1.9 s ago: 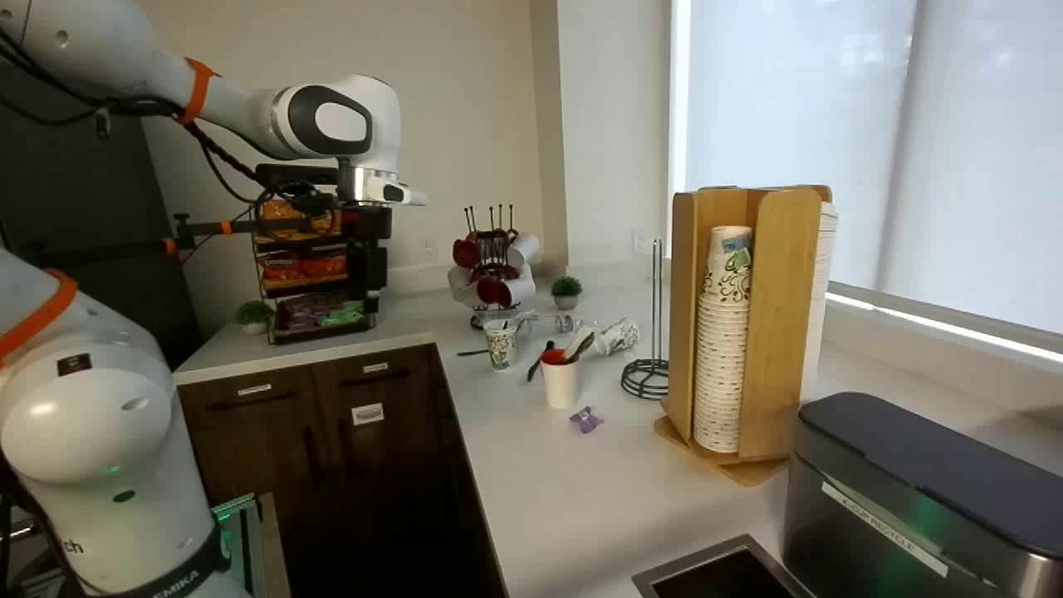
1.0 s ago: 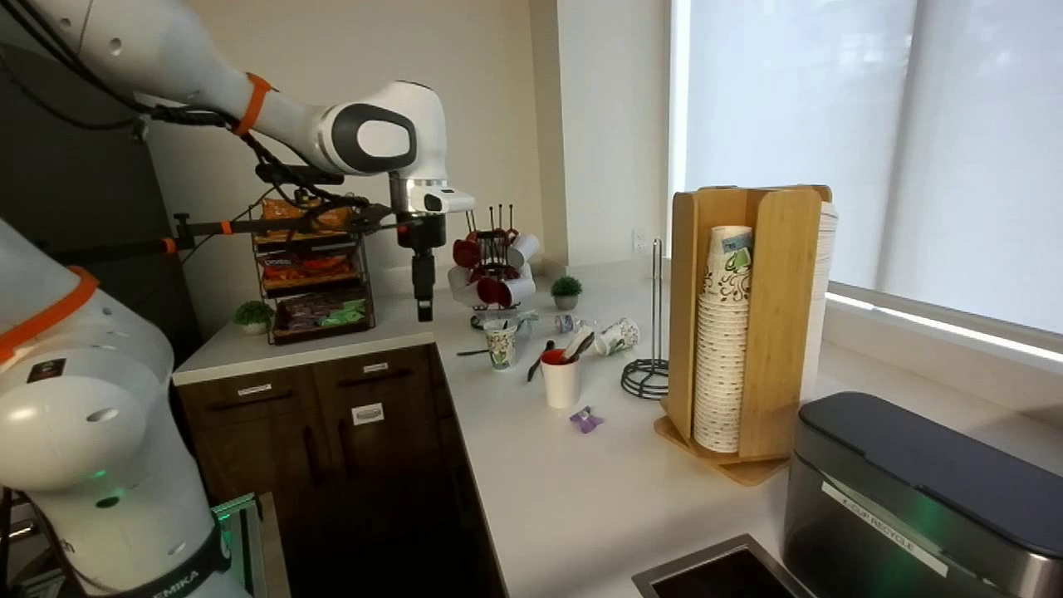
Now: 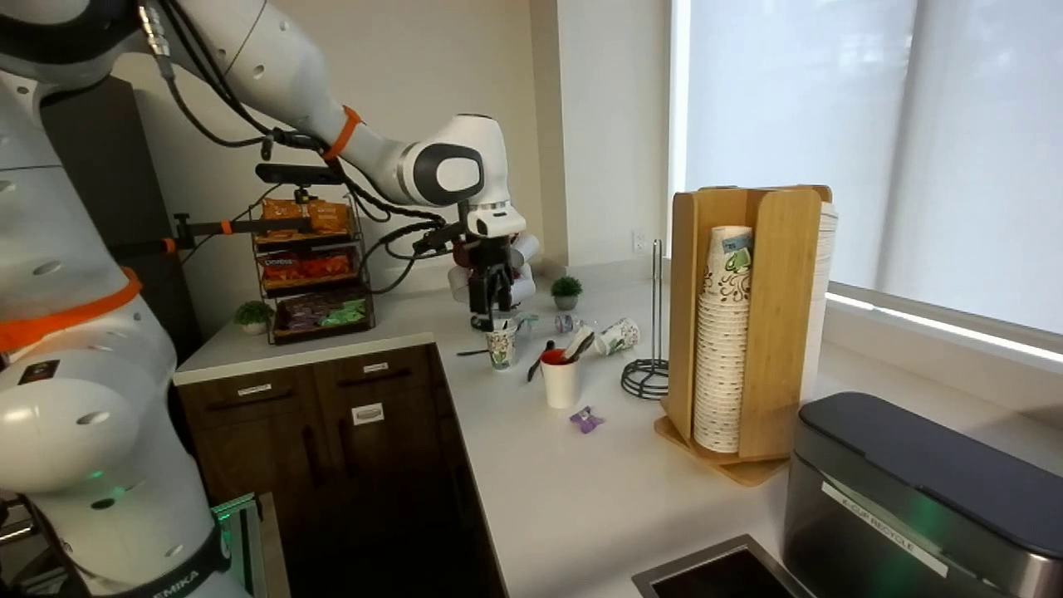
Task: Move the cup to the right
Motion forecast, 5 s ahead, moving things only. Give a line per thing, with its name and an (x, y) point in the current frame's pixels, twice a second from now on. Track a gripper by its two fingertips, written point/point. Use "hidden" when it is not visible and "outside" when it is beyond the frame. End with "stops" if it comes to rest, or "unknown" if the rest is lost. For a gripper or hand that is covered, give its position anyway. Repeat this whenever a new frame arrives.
gripper: (489, 331)/(504, 313) (538, 343)/(554, 321) (541, 345)/(557, 324) (542, 357)/(558, 337) (547, 365)/(563, 346) (541, 359)/(558, 341) (534, 361)/(553, 346) (535, 371)/(554, 359) (542, 377)/(559, 366) (550, 374)/(554, 372) (552, 370)/(554, 368)

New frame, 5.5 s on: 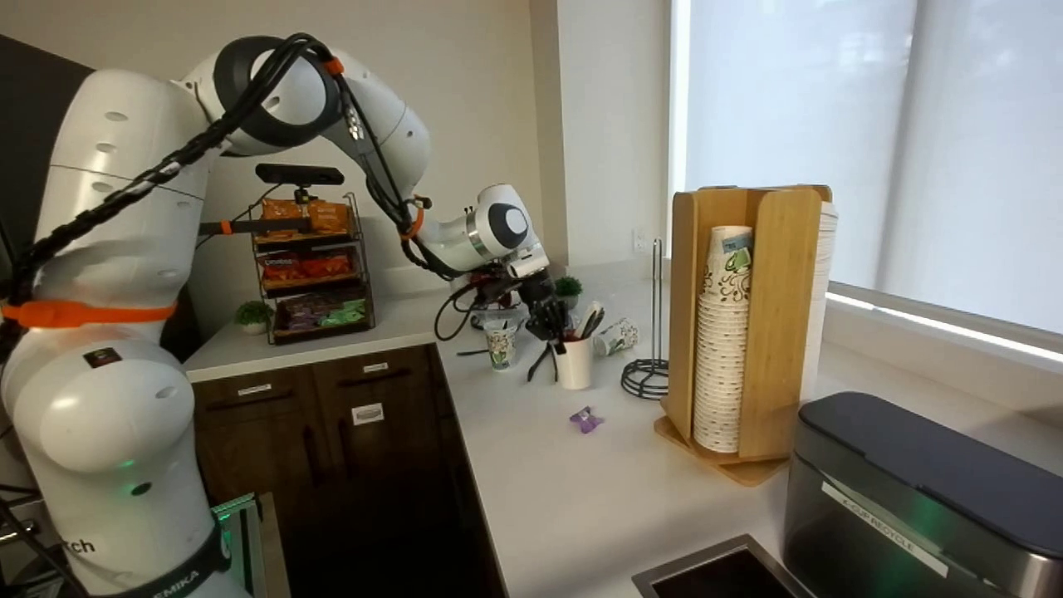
white cup with red interior holding utensils: (575, 360) (581, 382) (588, 404) (593, 426) (593, 445) (596, 455) (601, 464) (617, 485) (629, 493) (636, 490) (640, 487)
gripper: (563, 352)/(566, 350) (564, 368)/(567, 366) (580, 387)/(583, 384) (570, 417)/(575, 415) (568, 436)/(573, 433) (569, 441)/(574, 438) (574, 453)/(579, 450) (591, 474)/(597, 472) (602, 480)/(607, 477) (609, 477)/(614, 475) (612, 474)/(618, 472)

